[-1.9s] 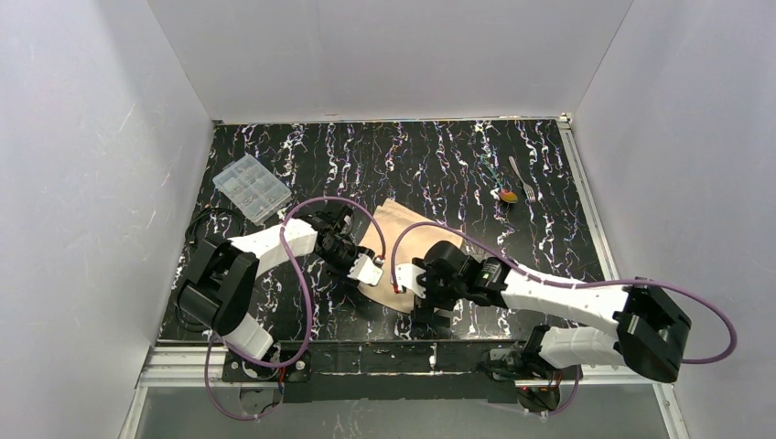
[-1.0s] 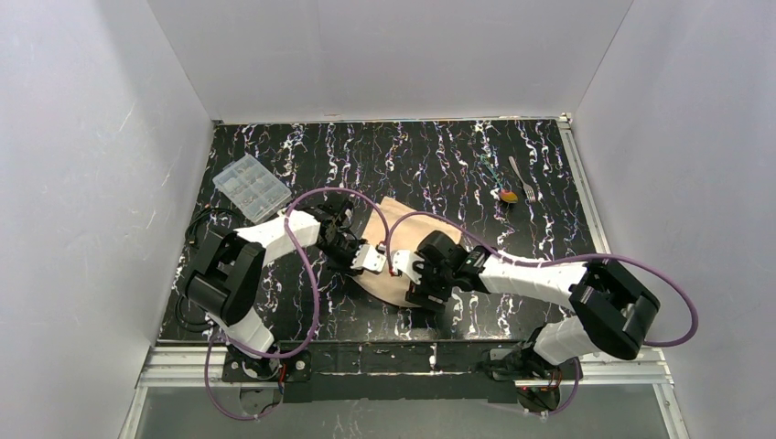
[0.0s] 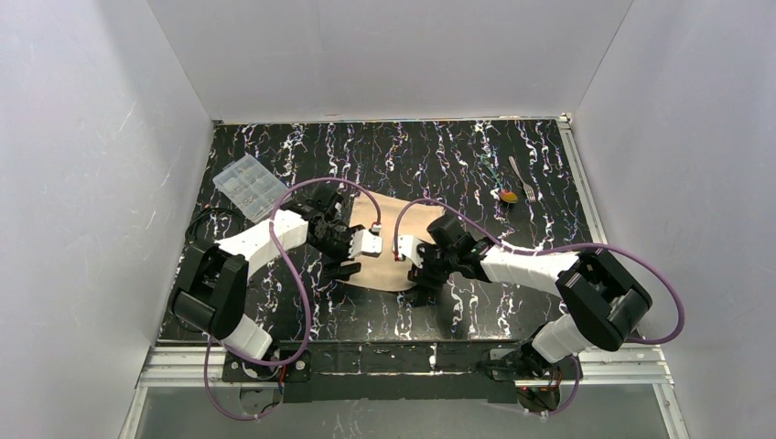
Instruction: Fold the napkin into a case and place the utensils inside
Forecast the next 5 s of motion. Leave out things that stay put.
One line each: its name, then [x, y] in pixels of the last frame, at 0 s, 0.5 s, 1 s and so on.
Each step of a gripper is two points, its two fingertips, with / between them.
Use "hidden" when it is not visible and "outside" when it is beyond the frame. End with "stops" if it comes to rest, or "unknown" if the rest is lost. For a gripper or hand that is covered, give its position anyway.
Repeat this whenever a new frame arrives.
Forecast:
beige cloth napkin: [390, 241] [390, 239] [391, 234] [392, 233] [393, 232] [396, 229] [402, 229] [396, 249] [392, 253] stops
left gripper: [336, 279]/[359, 268] [341, 275]/[361, 267] [340, 267]/[363, 256] [353, 266]/[376, 252] [364, 277]/[384, 269] [366, 265]/[377, 261] [367, 252]/[373, 249] [363, 273]/[370, 269] [360, 280]/[366, 277] stops
right gripper: [415, 281]/[430, 286] [425, 273]/[436, 278] [425, 257]/[434, 257] [423, 258]/[432, 255] [428, 260]/[436, 256] [430, 259]/[439, 256] [434, 256]/[445, 256] [434, 257]/[458, 271] [425, 286]/[444, 293] [424, 272]/[439, 277] [424, 265]/[437, 268]

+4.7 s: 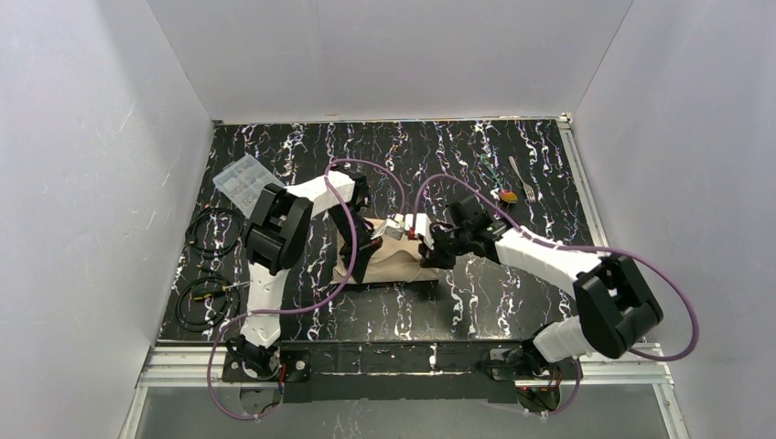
left gripper: [356, 283]/[363, 280] [353, 279]/[368, 268] [350, 277]/[372, 257] [340, 276]/[366, 260] [343, 275]/[368, 255] [356, 279]/[379, 256] [354, 274]/[377, 252] [353, 270]/[374, 246] [337, 244]/[352, 232] [316, 213]/[325, 217] [301, 206]/[310, 209]
right gripper: [423, 264]/[436, 268] [426, 266]/[437, 267] [428, 267]/[438, 267] [427, 266]/[436, 266] [426, 266]/[436, 266] [426, 266]/[438, 267] [420, 260]/[444, 268] [415, 277]/[438, 282] [390, 285]/[411, 289] [361, 290]/[380, 293] [350, 297]/[369, 299]

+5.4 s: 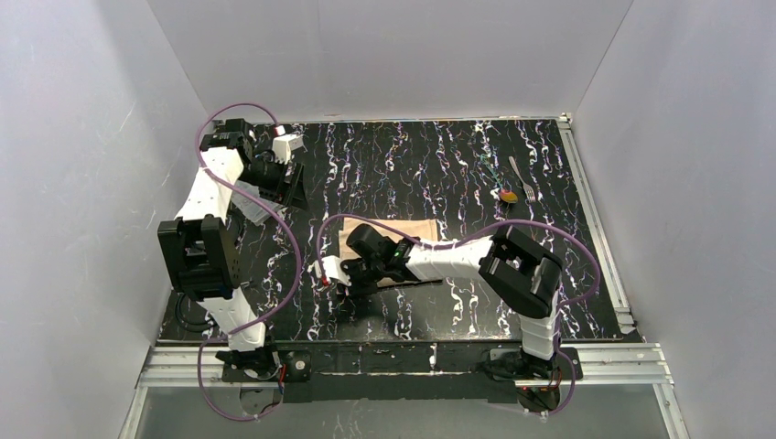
left gripper: [299, 206]/[308, 209] [298, 212]/[307, 214] [296, 223]/[305, 225] [294, 243]/[307, 246] [308, 264]/[324, 265] [322, 264]/[338, 260] [330, 261]/[345, 255] [332, 262]/[348, 255] [333, 264]/[349, 258] [334, 267]/[352, 256] [335, 265]/[357, 241]
right gripper: [347, 296]/[363, 297] [349, 290]/[364, 291] [349, 284]/[366, 285] [349, 270]/[364, 269] [350, 264]/[366, 263] [353, 266]/[369, 265] [354, 268]/[370, 268] [352, 268]/[372, 270] [354, 264]/[375, 269] [359, 257]/[381, 265] [367, 255]/[392, 264]

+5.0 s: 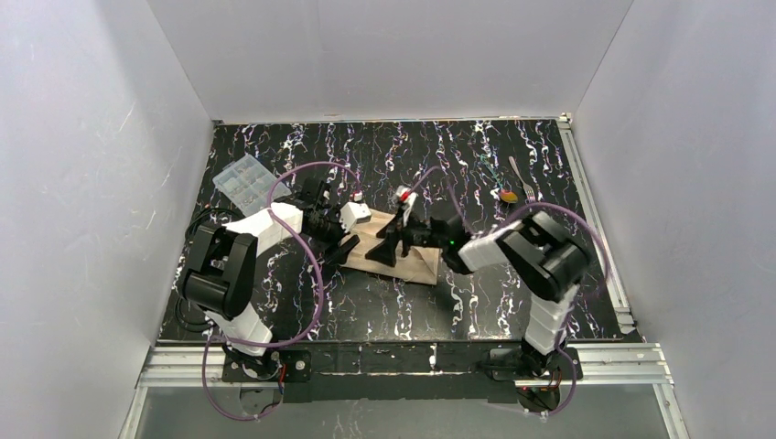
left gripper: [335, 264]/[358, 240] [340, 255]/[361, 230] [347, 244]/[367, 220] [357, 234]/[379, 211] [370, 221]/[395, 199] [378, 210]/[403, 184] [360, 221]/[378, 200] [337, 254]/[356, 244] [331, 277]/[358, 254] [329, 281]/[357, 267] [342, 298]/[364, 290]
right gripper: [367, 255]/[393, 264] [388, 236]/[409, 246] [401, 239]/[420, 250] [399, 278]/[422, 292] [395, 299]/[420, 314] [396, 276]/[415, 290] [391, 231]/[402, 241] [369, 207]/[379, 211] stops

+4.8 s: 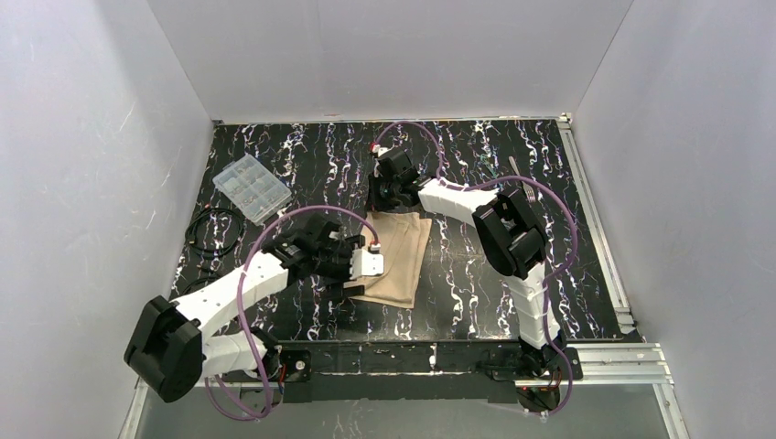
beige cloth napkin: [388, 260] [390, 260] [393, 260] [399, 263] [406, 266] [409, 266] [409, 264] [409, 264] [410, 264] stops
left gripper: [338, 298]/[364, 290] [349, 298]/[365, 291] [358, 297]/[367, 291] [362, 296]/[369, 289] [365, 296]/[371, 287] [360, 278]/[365, 270] [358, 278]/[364, 269] [358, 278]/[364, 269] [358, 278]/[365, 269] [360, 281]/[370, 265] [365, 291]/[381, 273]
right gripper: [369, 209]/[377, 211] [375, 211]/[383, 213] [382, 214]/[391, 216] [397, 223]/[406, 225] [412, 231]/[420, 234] [433, 246]/[440, 252] [440, 229]/[448, 239] [424, 221]/[435, 229] [443, 243]/[452, 250] [449, 249]/[458, 256] [455, 258]/[463, 266]

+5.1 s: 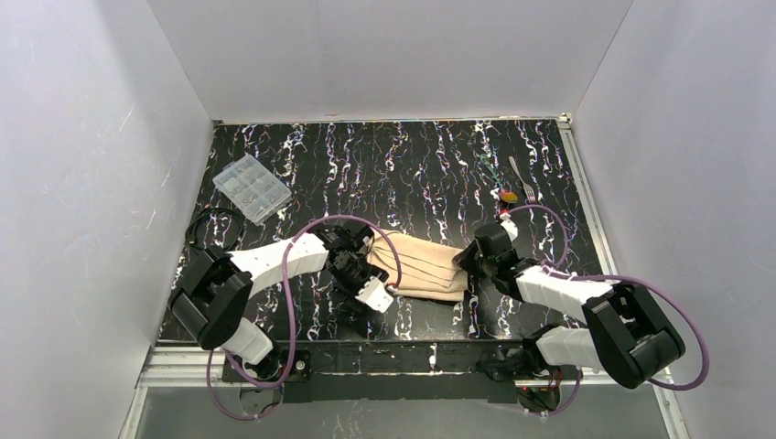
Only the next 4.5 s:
left gripper: [367, 295]/[384, 276] [364, 296]/[377, 280] [365, 294]/[376, 281] [372, 286]/[380, 275] [381, 266]/[388, 259] [380, 253]/[388, 248] [379, 253]/[386, 249] stops
right gripper: [456, 261]/[464, 269] [452, 244]/[464, 254] [426, 243]/[440, 250] [410, 246]/[426, 251] [411, 253]/[427, 258] [410, 252]/[425, 259] [403, 255]/[423, 264] [396, 269]/[421, 281] [393, 267]/[414, 282] [389, 266]/[408, 284]

